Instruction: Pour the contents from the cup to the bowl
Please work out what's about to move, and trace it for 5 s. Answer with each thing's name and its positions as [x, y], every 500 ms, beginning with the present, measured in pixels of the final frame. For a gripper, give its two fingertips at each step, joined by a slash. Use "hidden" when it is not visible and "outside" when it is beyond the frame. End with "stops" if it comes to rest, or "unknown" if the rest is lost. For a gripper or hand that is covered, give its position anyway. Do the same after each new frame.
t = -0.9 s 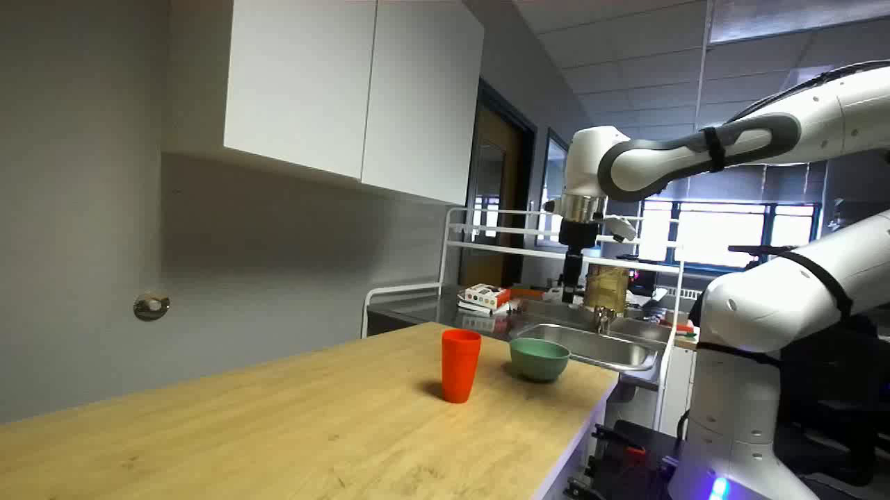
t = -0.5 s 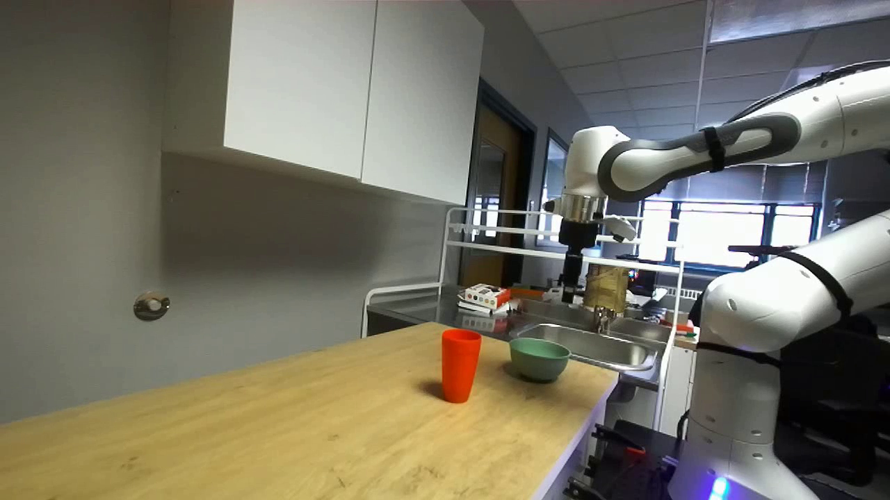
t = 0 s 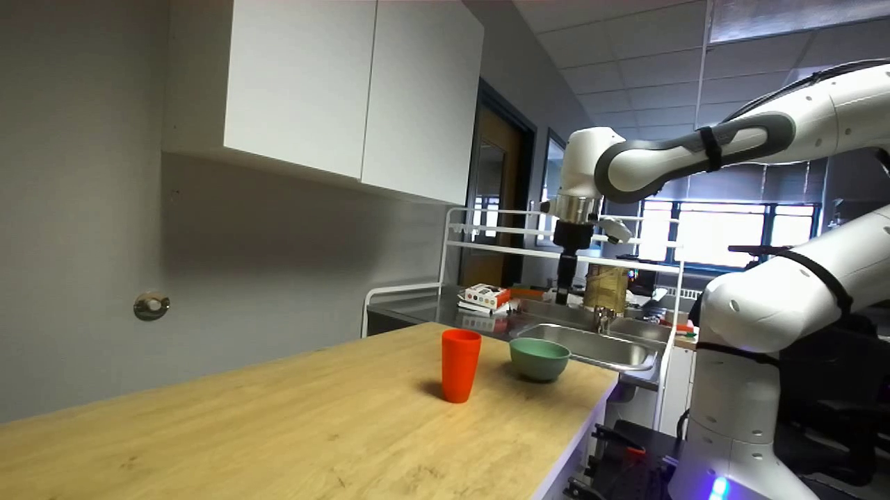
red plastic cup: [460, 364] [460, 364] [460, 364] [460, 364] [454, 365] [443, 365] [453, 340] [473, 326] [494, 315] stops
gripper: [563, 290]/[561, 302] [522, 299]/[517, 312] [487, 307]/[479, 321] [461, 330]/[451, 344] [445, 359]/[437, 368] [437, 363]/[437, 365] [446, 337]/[445, 337] [470, 315]/[470, 315] [489, 308]/[489, 308] stops

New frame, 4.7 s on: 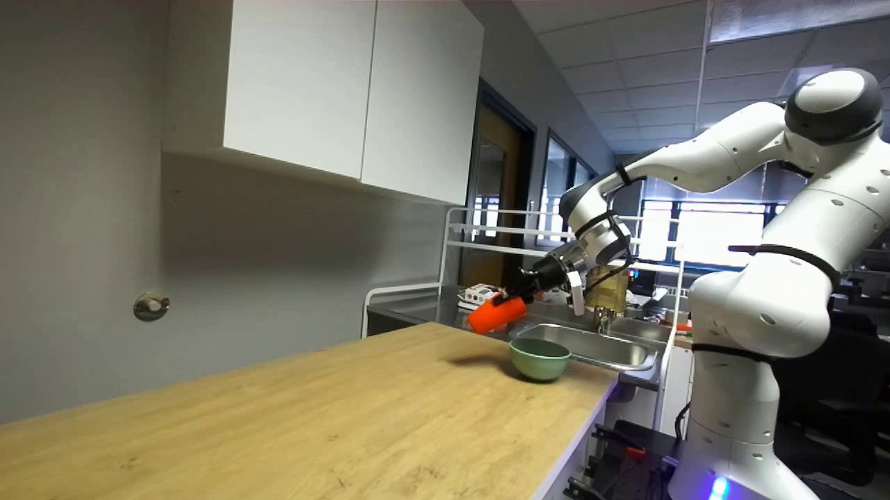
red plastic cup: [496, 314] [500, 314] [503, 315] [504, 315] [502, 312] [500, 310] [488, 294] [473, 274] [476, 281] [488, 289] [502, 290]
gripper: [495, 304]/[495, 304] [493, 301]/[493, 300] [499, 304]/[499, 303] [511, 305]/[511, 304] [514, 315]/[514, 314] [511, 317]/[511, 317] [485, 289]/[485, 288] [471, 263]/[470, 262] [474, 274]/[474, 273] [492, 284]/[493, 283] [511, 282]/[512, 281]

